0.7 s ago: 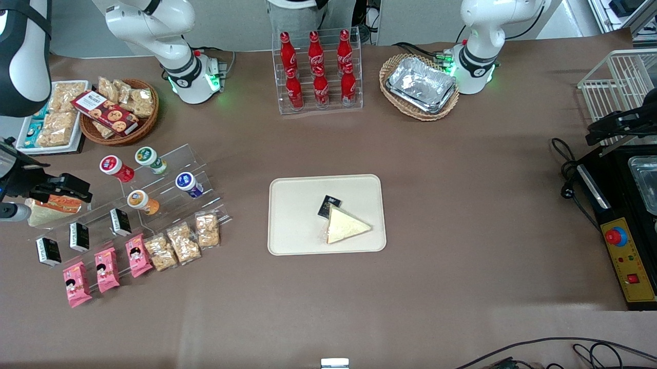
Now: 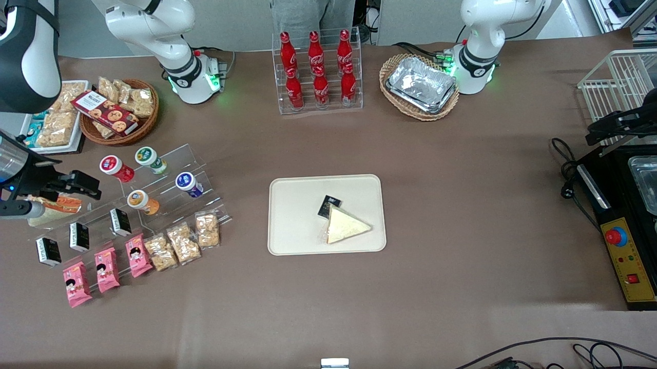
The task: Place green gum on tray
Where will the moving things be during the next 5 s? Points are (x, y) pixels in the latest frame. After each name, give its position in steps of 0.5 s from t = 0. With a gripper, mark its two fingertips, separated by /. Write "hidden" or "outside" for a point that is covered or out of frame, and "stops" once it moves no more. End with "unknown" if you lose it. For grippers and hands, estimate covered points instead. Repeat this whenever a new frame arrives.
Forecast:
green-lidded gum bottle: (150, 160) (150, 160) (150, 160) (150, 160) (150, 160) (150, 160) (150, 160) (150, 160) (149, 159) (143, 145) (177, 130)
gripper: (60, 198)/(99, 196) (73, 139)/(109, 134) (81, 135)/(115, 129) (105, 155)/(136, 150) (125, 159)/(154, 155) (125, 158)/(154, 154) (130, 157)/(158, 154) (137, 159)/(160, 156) (140, 159)/(158, 157) (127, 142)/(146, 140) (159, 120)/(180, 118)

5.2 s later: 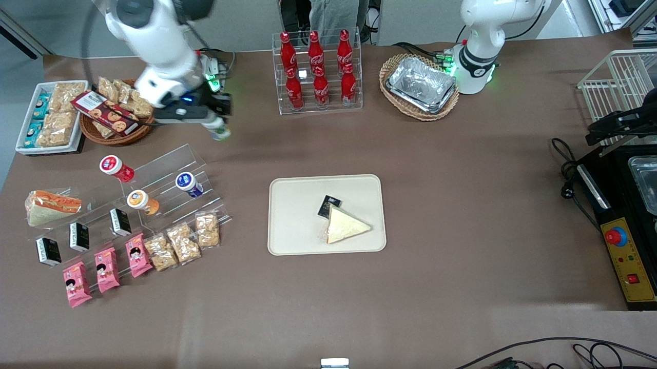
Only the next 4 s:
green-lidded gum bottle: (217, 127) (271, 148) (286, 167) (285, 178) stops
gripper: (203, 120)/(223, 120) (261, 142)/(279, 142) (277, 163)/(293, 163) (278, 175)/(294, 175) (277, 181)/(293, 181) (272, 184)/(298, 183) (252, 195)/(281, 192) (180, 188)/(217, 189) (63, 193)/(103, 193)

